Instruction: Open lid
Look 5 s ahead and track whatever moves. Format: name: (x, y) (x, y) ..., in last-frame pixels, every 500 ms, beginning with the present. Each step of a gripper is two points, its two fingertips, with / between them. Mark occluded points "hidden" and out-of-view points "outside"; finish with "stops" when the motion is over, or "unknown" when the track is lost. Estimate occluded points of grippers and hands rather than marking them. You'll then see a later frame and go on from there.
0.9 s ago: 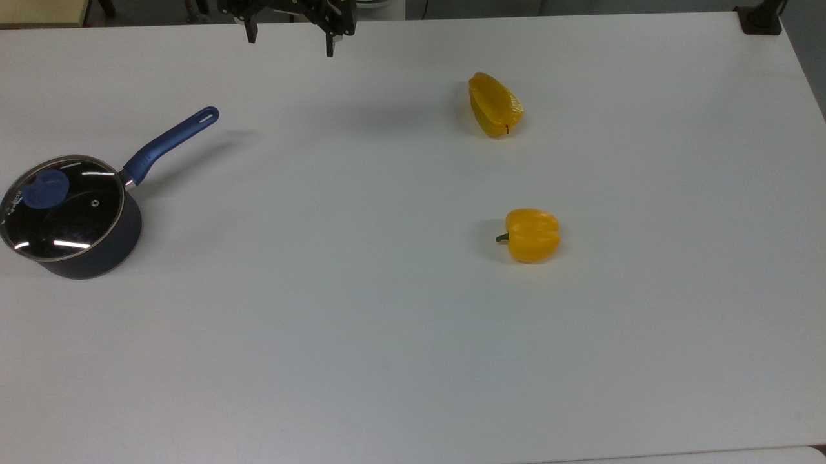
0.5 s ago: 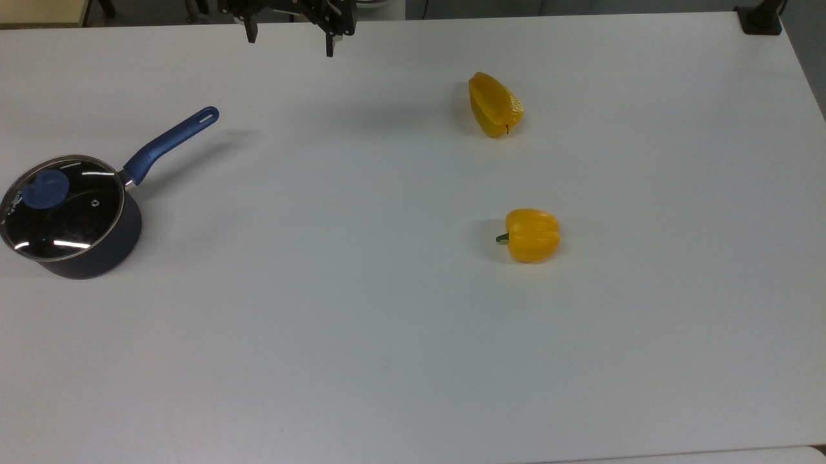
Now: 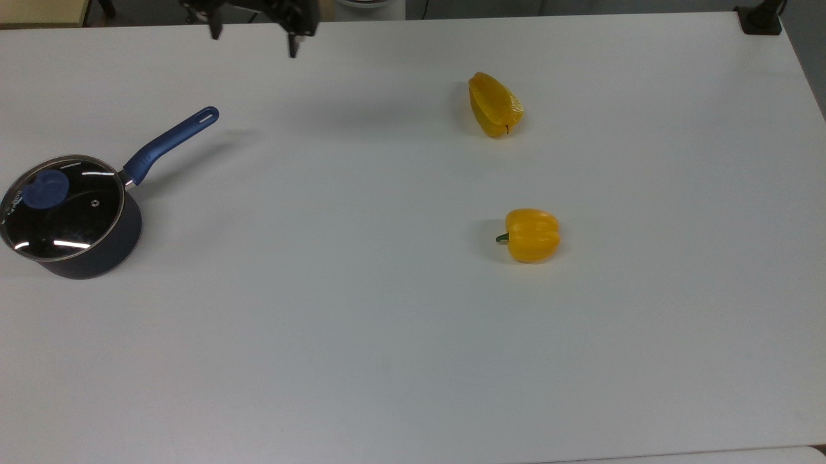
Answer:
glass lid with blue knob: (62, 208) (62, 208) (62, 208) (62, 208) (62, 208) (62, 208) (61, 207) (56, 205) (96, 206) (208, 216) (327, 234)
gripper: (219, 38)/(288, 53) (80, 51)/(140, 79) (2, 114)/(50, 147) (17, 159)/(63, 190) (23, 175)/(69, 205) (29, 183)/(69, 209) (34, 188)/(66, 210) (32, 187)/(60, 207) (38, 174)/(69, 193) (197, 197)/(234, 210) (308, 222)/(345, 233)

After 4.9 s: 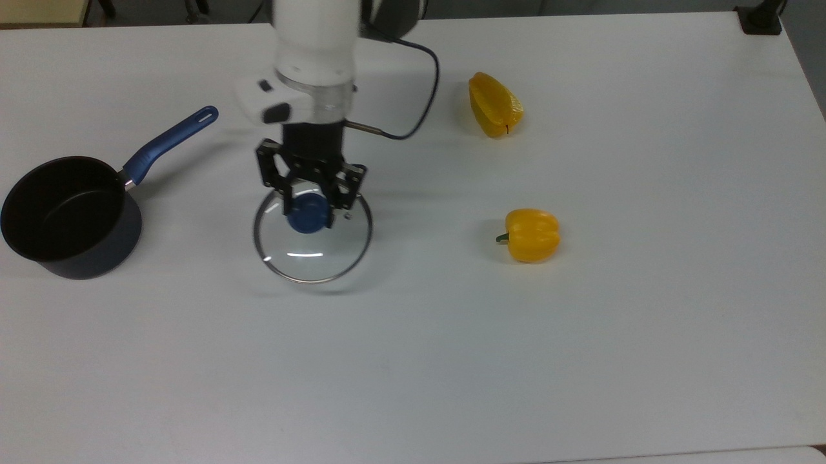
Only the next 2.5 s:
glass lid with blue knob: (312, 231) (371, 243) (373, 259) stops
gripper: (284, 215)/(322, 226) (353, 233)/(390, 242) (356, 252)/(392, 261) (352, 248)/(399, 260) (314, 188)/(371, 213) (290, 100)/(354, 121)

